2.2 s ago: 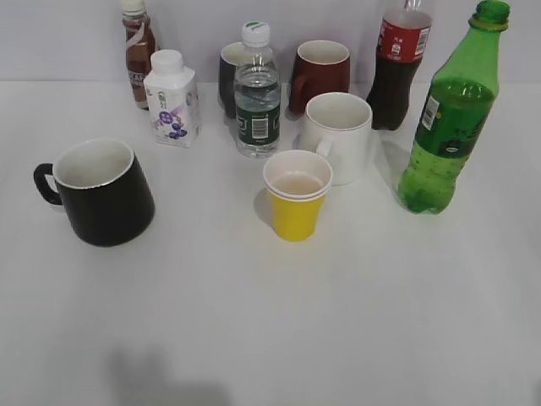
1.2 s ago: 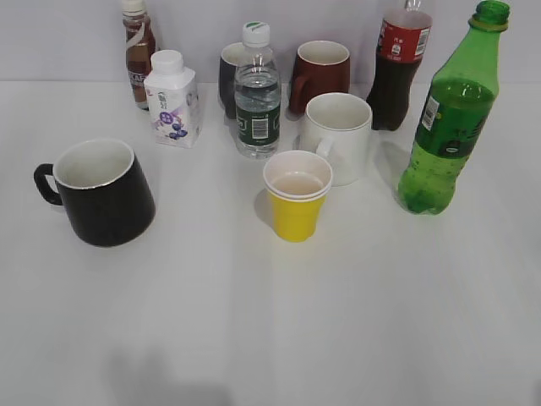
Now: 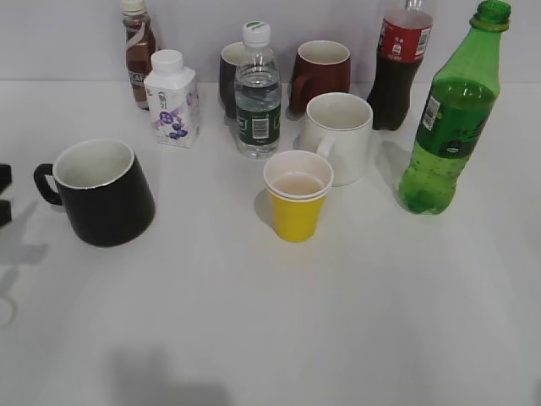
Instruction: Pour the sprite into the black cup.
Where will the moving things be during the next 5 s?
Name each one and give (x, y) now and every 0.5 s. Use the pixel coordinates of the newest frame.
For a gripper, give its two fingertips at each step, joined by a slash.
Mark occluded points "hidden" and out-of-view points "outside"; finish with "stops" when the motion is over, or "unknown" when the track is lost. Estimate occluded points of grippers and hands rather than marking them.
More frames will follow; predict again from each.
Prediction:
black mug with white interior: (100, 193) (100, 193) (100, 192) (101, 191) (99, 179) (79, 151) (86, 159) (76, 165) (136, 179) (178, 179) (201, 182)
green Sprite bottle: (451, 117) (451, 117) (451, 117) (451, 117) (451, 117) (451, 117) (452, 116) (451, 111) (425, 66) (385, 67) (363, 70)
robot's left gripper: outside (17, 184)/(42, 188) (25, 186)/(50, 190) (51, 163)/(71, 168) (60, 136)/(63, 137) (32, 103)/(36, 105) (46, 109)/(49, 110) (35, 108)/(38, 109) (102, 126)/(105, 128) (150, 104)/(154, 106) (175, 125)/(178, 128)
robot's right gripper: outside outside outside outside outside outside (471, 159)/(533, 146) (402, 142)/(440, 136) (392, 115)/(424, 90) (364, 107)/(381, 59) (375, 91)/(381, 38)

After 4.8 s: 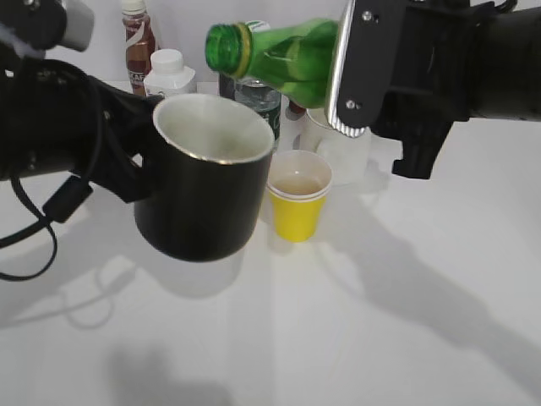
black mug with white interior: (199, 177) (205, 189) (207, 192) (208, 193) (207, 194) (207, 193) (201, 188) (151, 168) (102, 148) (113, 181) (114, 184)
green Sprite bottle: (359, 74) (368, 63) (373, 51) (374, 49) (371, 51) (358, 73) (345, 104) (407, 95) (470, 87) (468, 94) (466, 98)
robot's left gripper: (166, 117)/(170, 119) (176, 125)/(179, 128) (176, 125)/(179, 128) (176, 126)/(179, 128) (175, 126)/(178, 129) (174, 126)/(178, 129) (176, 124)/(179, 127) (115, 73)/(118, 75) (53, 115)/(56, 116) (75, 153)/(78, 154) (62, 166)/(80, 170)
robot's right gripper: (361, 101)/(371, 49) (383, 68)/(381, 14) (390, 52)/outside (393, 48)/outside (393, 53)/(388, 1) (377, 92)/(384, 40) (338, 154)/(357, 110) (396, 70)/(434, 53) (424, 112)/(461, 106) (417, 125)/(453, 119) (416, 127)/(451, 121)

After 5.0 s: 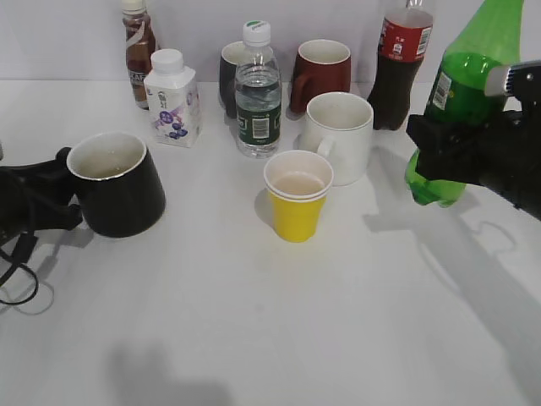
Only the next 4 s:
green Sprite bottle: (466, 98) (468, 120) (457, 131) (454, 133) stops
robot's left gripper: (60, 167)/(78, 171) (28, 157)/(48, 162) (7, 133)/(29, 138) outside outside stops
robot's right gripper: (417, 127)/(452, 120) (422, 143)/(457, 140) (405, 159)/(449, 149) (440, 50)/(503, 35) outside outside stops

